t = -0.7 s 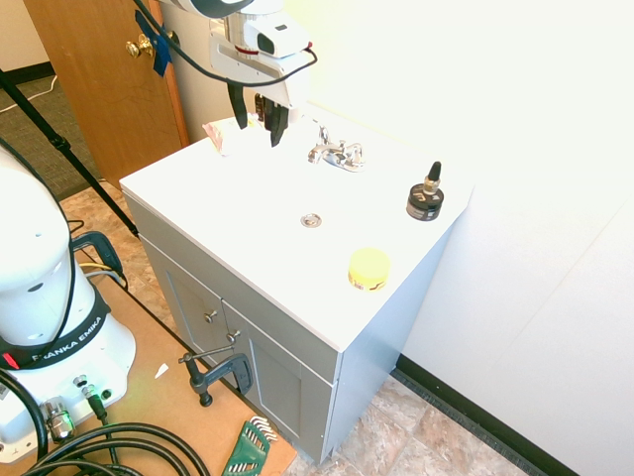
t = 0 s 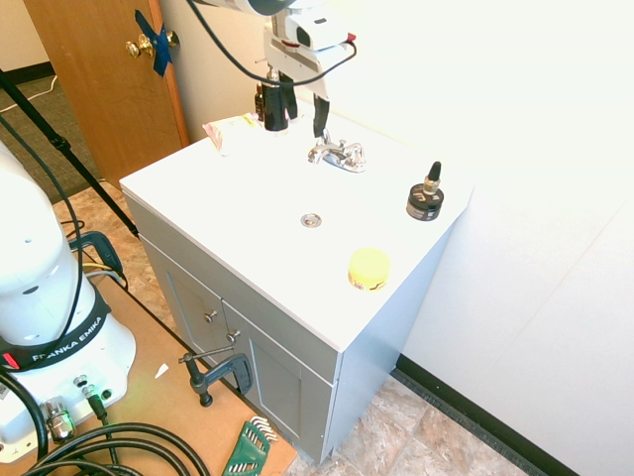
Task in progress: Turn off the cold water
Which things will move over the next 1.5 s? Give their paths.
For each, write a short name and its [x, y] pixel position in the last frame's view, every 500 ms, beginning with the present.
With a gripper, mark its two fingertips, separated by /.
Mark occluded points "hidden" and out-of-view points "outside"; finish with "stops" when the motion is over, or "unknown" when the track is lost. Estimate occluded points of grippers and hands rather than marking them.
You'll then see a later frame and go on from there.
robot gripper: [293, 118]/[318, 137] [339, 143]/[360, 162] [348, 156]/[368, 174] [371, 158]/[390, 176]

